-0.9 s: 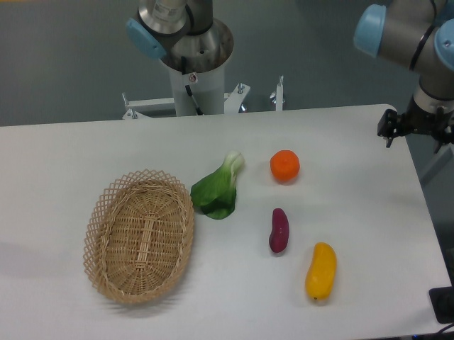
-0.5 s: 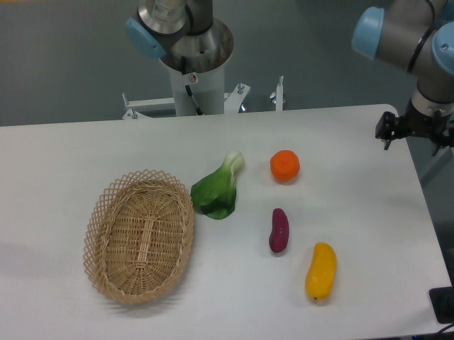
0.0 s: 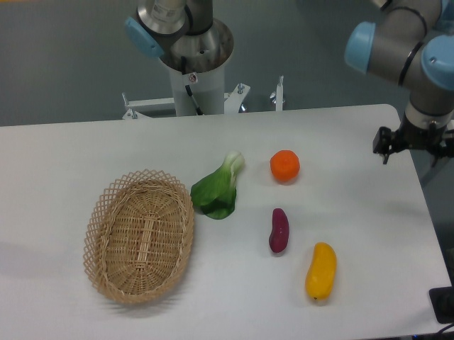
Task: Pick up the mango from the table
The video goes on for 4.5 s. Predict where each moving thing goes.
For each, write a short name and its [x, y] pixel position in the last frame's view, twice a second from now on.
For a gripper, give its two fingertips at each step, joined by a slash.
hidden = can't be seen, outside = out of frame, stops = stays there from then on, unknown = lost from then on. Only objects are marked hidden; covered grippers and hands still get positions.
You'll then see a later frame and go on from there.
yellow mango: [321, 271] [321, 271] [321, 271] [321, 271] [322, 271] [327, 273] [358, 237] [390, 168] [403, 140] [407, 130]
gripper: [428, 164]/[385, 161] [417, 204]/[375, 207] [377, 258]/[336, 258] [349, 266]/[309, 263] [345, 269]/[307, 266] [338, 271]/[316, 269] [375, 242]/[350, 241] [401, 164]/[376, 160] [419, 132]/[394, 127] [420, 131]/[395, 126]

